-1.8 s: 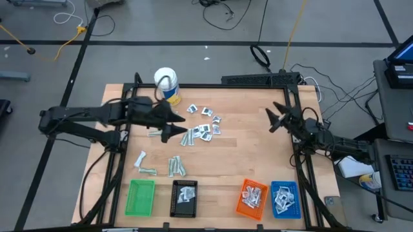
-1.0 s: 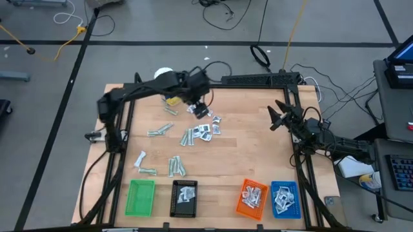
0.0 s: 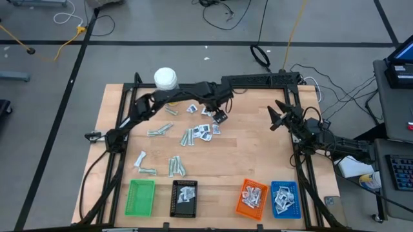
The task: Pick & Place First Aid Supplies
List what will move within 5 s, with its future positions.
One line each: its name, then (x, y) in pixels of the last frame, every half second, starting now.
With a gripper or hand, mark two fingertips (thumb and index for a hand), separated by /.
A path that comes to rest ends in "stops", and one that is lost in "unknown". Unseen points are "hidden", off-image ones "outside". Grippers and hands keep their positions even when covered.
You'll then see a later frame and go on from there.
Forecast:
white and blue square packet: (217, 119) hidden hidden hidden hidden hidden hidden hidden hidden (188, 191) (188, 191)
robot's left gripper: (213, 106)/(219, 115) (214, 113)/(220, 122) (217, 118)/(218, 120) (216, 118)/(216, 118) (211, 124)/(211, 125) (199, 167)/(199, 167) (188, 187)/(188, 187) (183, 194)/(182, 194) (186, 187)/(179, 199) (199, 160)/(190, 173) (209, 122)/(205, 136)

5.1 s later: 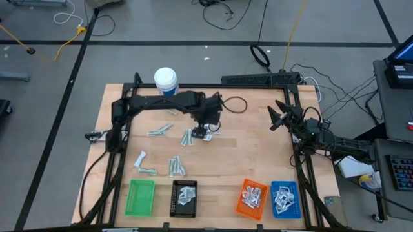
robot's left gripper: (209, 118)/(206, 131) (209, 129)/(205, 141) (208, 134)/(203, 146) (209, 135)/(205, 143) (206, 139)/(206, 139) (204, 135)/(204, 135) (196, 167)/(196, 167) (188, 191)/(188, 191) (187, 197)/(186, 198) (187, 190)/(182, 199) (197, 168)/(190, 177)

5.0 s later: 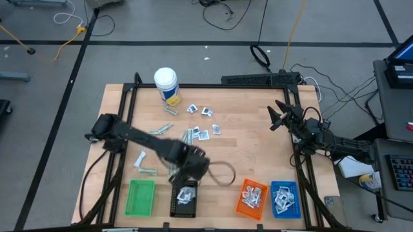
robot's left gripper: (197, 168)/(190, 177) (213, 127)/(207, 137) (218, 117)/(213, 126) (217, 126)/(213, 134) (217, 128)/(215, 134) (216, 137)/(216, 138) (217, 135)/(216, 137) (215, 129)/(212, 136) (221, 133)/(215, 138) (223, 133)/(218, 138) (220, 137)/(220, 137)

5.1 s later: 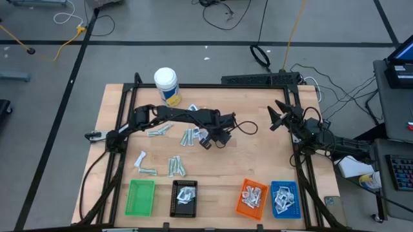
robot's left gripper: (219, 136)/(219, 136) (215, 127)/(215, 127) (199, 129)/(199, 129) (196, 154)/(196, 154) (182, 188)/(182, 189) (185, 194)/(185, 194) (184, 192)/(184, 197) (186, 177)/(185, 189) (195, 153)/(191, 165) (194, 108)/(198, 117) (186, 91)/(192, 99)

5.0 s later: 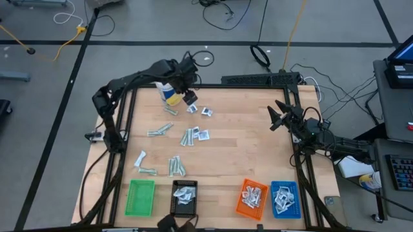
human hand: outside (159, 231)/(164, 224) (163, 231)/(168, 226) (173, 231)/(179, 223) (184, 230)/(189, 220) (189, 230)/(195, 219) (189, 231)/(194, 220) outside outside outside outside
robot's left gripper: (186, 91)/(192, 99) (183, 89)/(188, 98) (187, 87)/(191, 97) (187, 102)/(189, 111) (191, 105)/(192, 114) (191, 109)/(191, 110) (191, 105)/(191, 105) (193, 116)/(193, 116) (193, 155)/(193, 155) (178, 192)/(178, 192) (180, 200)/(180, 200)

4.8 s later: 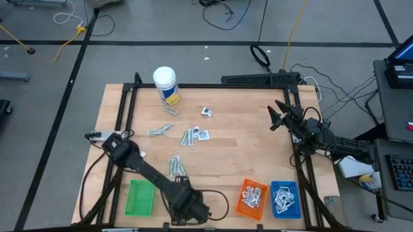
human hand: outside outside outside outside outside outside (187, 231)/(190, 225) (190, 229)/(196, 224) (192, 229)/(197, 221) (174, 231)/(194, 218) (168, 227)/(188, 213)
robot's left gripper: (179, 201)/(179, 201) (179, 200)/(179, 202) (183, 185)/(179, 199) (198, 152)/(192, 166) (201, 107)/(200, 120) (201, 91)/(201, 102) (204, 100)/(203, 111) (206, 105)/(204, 115) stops

